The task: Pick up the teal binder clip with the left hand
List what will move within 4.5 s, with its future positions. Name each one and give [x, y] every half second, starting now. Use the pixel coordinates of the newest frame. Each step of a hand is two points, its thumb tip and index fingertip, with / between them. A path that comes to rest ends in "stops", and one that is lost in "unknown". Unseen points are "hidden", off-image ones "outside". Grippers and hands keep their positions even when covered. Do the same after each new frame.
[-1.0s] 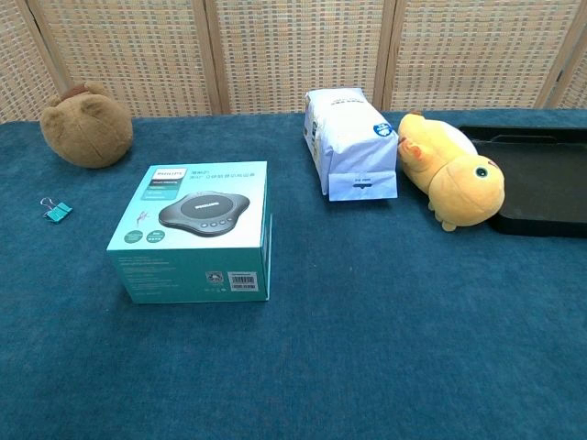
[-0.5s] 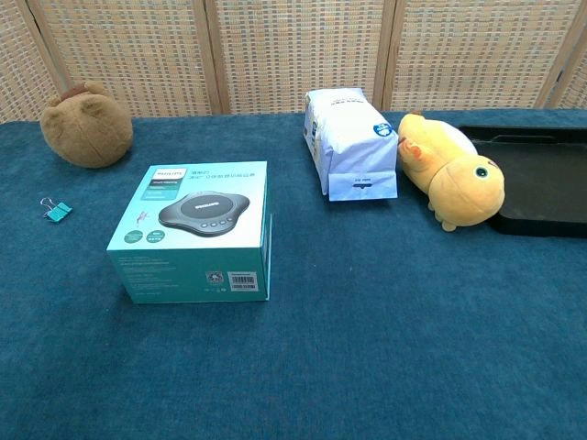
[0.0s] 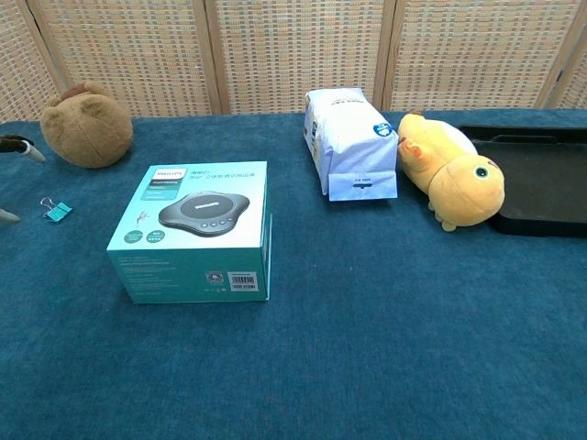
teal binder clip: [57, 210] [57, 210] [57, 210] [57, 210] [57, 210] [61, 201] [90, 213] [127, 233] hidden hidden
left robot hand: [18, 220]/[43, 160] [47, 219]/[64, 184] [51, 221]/[65, 196] [53, 221]/[66, 201] [55, 221]/[64, 204] [60, 212]/[68, 194] [87, 225]/[100, 205] [124, 245]/[136, 224] [124, 262]/[145, 228] [42, 199]/[62, 115]

